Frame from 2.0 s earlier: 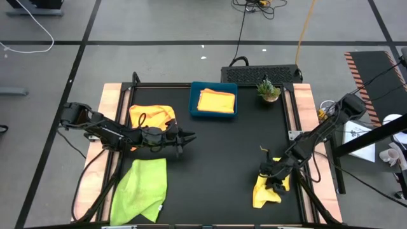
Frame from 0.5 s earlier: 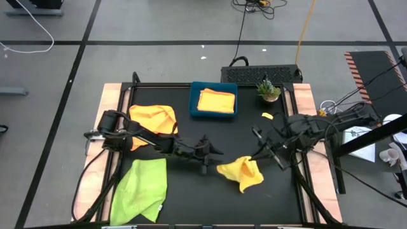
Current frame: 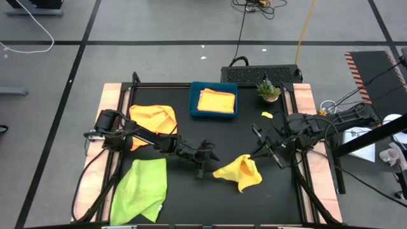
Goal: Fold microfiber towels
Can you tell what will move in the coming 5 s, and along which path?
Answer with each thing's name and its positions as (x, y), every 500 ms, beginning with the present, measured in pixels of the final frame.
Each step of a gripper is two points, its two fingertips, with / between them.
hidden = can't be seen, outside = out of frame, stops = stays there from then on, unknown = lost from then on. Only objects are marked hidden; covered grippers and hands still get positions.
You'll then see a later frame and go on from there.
yellow microfiber towel: (241, 172) (242, 171) (243, 171) (243, 171) (244, 171) (245, 172) (244, 172) (236, 166) (229, 166) (222, 169) (216, 156)
left gripper: (221, 160)/(216, 170) (221, 156)/(219, 166) (221, 152)/(221, 162) (223, 151)/(224, 159) (226, 150)/(227, 158) (231, 154)/(232, 158) (231, 158)/(231, 160) (218, 150)/(218, 152) (198, 149)/(198, 151) (185, 150)/(185, 152) (181, 136)/(181, 138)
right gripper: (249, 156)/(249, 158) (249, 157)/(249, 159) (248, 157)/(249, 159) (247, 158)/(248, 160) (247, 158)/(248, 160) (247, 158)/(248, 160) (247, 158)/(248, 160) (249, 157)/(249, 159) (255, 159)/(256, 161) (259, 156)/(260, 158) (256, 136)/(256, 138)

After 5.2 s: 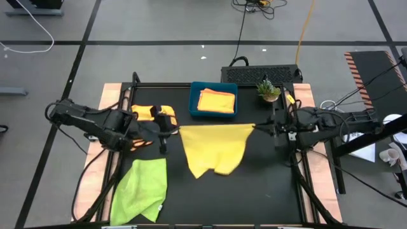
yellow microfiber towel: (214, 147) (218, 144) (214, 165) (208, 153) (213, 155) (220, 161) (219, 160) (213, 153) (207, 146) (208, 148) (211, 153)
left gripper: (180, 127)/(180, 128) (181, 137)/(181, 139) (170, 142)/(170, 144) (175, 124)/(175, 126) (176, 133)/(176, 135) (177, 150)/(177, 152) (177, 149)/(177, 151) (177, 136)/(177, 138) (177, 124)/(177, 126) (179, 139)/(179, 142) (182, 161)/(181, 165)
right gripper: (253, 125)/(253, 127) (255, 136)/(255, 139) (263, 144)/(263, 146) (245, 126)/(245, 128) (246, 133)/(246, 135) (251, 146)/(252, 148) (249, 145)/(250, 147) (242, 135)/(242, 137) (235, 125)/(235, 127) (237, 137)/(238, 138) (242, 153)/(243, 155)

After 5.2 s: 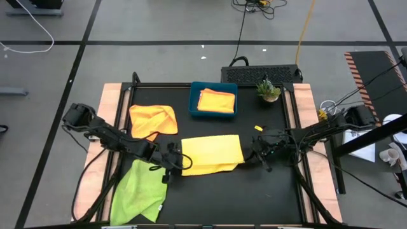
left gripper: (183, 169)/(182, 174) (184, 167)/(183, 176) (189, 162)/(187, 171) (196, 153)/(194, 160) (196, 149)/(195, 154) (196, 145)/(195, 148) (204, 153)/(202, 159) (216, 165)/(213, 176) (222, 163)/(222, 174) (224, 163)/(227, 173) (227, 163)/(228, 171)
right gripper: (244, 160)/(245, 162) (244, 161)/(248, 167) (243, 156)/(245, 162) (242, 154)/(244, 159) (238, 153)/(240, 157) (235, 152)/(237, 155) (232, 145)/(234, 151) (230, 137)/(231, 146) (230, 137)/(231, 146) (232, 140)/(233, 149) (237, 154)/(238, 159)

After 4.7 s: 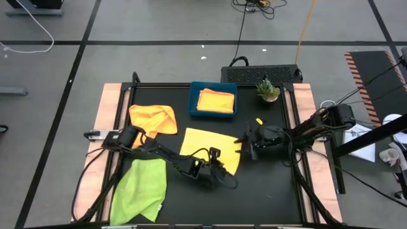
yellow microfiber towel: (211, 151) (215, 158) (211, 158) (210, 157) (209, 156) (208, 156) (209, 152) (214, 143) (214, 149) (213, 160) (217, 175)
left gripper: (224, 164)/(228, 172) (228, 163)/(228, 171) (212, 167)/(211, 173) (208, 165)/(209, 171) (206, 163)/(209, 169) (207, 162)/(209, 168) (206, 153)/(204, 159) (203, 136)/(202, 140) (206, 141)/(203, 145) (211, 151)/(203, 156) (200, 169)/(199, 172)
right gripper: (233, 142)/(235, 151) (239, 162)/(240, 164) (240, 165)/(241, 166) (239, 163)/(242, 170) (236, 164)/(239, 171) (236, 165)/(237, 168) (235, 155)/(235, 157) (244, 137)/(244, 139) (242, 139)/(242, 141) (238, 146)/(238, 148) (244, 173)/(244, 176)

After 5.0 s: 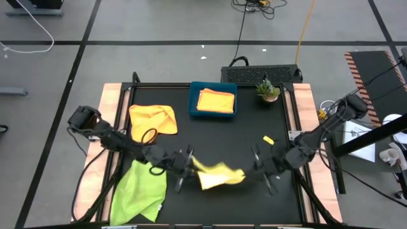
yellow microfiber towel: (217, 175) (214, 173) (213, 165) (213, 161) (214, 161) (214, 159) stops
left gripper: (200, 169)/(199, 172) (206, 151)/(204, 155) (204, 144)/(204, 148) (203, 140)/(203, 144) (205, 141)/(204, 147) (205, 141)/(205, 148) (205, 128)/(208, 142) (207, 140)/(207, 153) (205, 137)/(208, 147) (204, 134)/(210, 140) (202, 131)/(210, 134)
right gripper: (244, 173)/(244, 176) (235, 149)/(235, 151) (235, 144)/(235, 146) (234, 140)/(234, 141) (232, 137)/(232, 139) (231, 132)/(232, 134) stops

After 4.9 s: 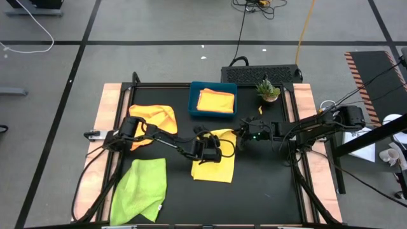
yellow microfiber towel: (214, 156) (214, 156) (214, 156) (214, 156) (213, 155) (212, 153) (211, 157) (210, 160) (209, 164) stops
left gripper: (202, 131)/(211, 135) (201, 129)/(209, 133) (200, 128)/(207, 131) (202, 128)/(205, 130) (200, 127)/(202, 128) (196, 126)/(198, 127) (195, 140)/(197, 142) (193, 155)/(195, 156) (192, 167)/(193, 169) (193, 172)/(194, 174) (190, 170)/(194, 177)
right gripper: (231, 131)/(231, 133) (231, 131)/(231, 133) (231, 131)/(231, 133) (231, 131)/(231, 133) (230, 134)/(230, 135) (231, 136)/(231, 138) (229, 147)/(229, 149) (226, 159)/(226, 161) (225, 169)/(225, 171) (225, 173)/(225, 176) (224, 171)/(225, 177)

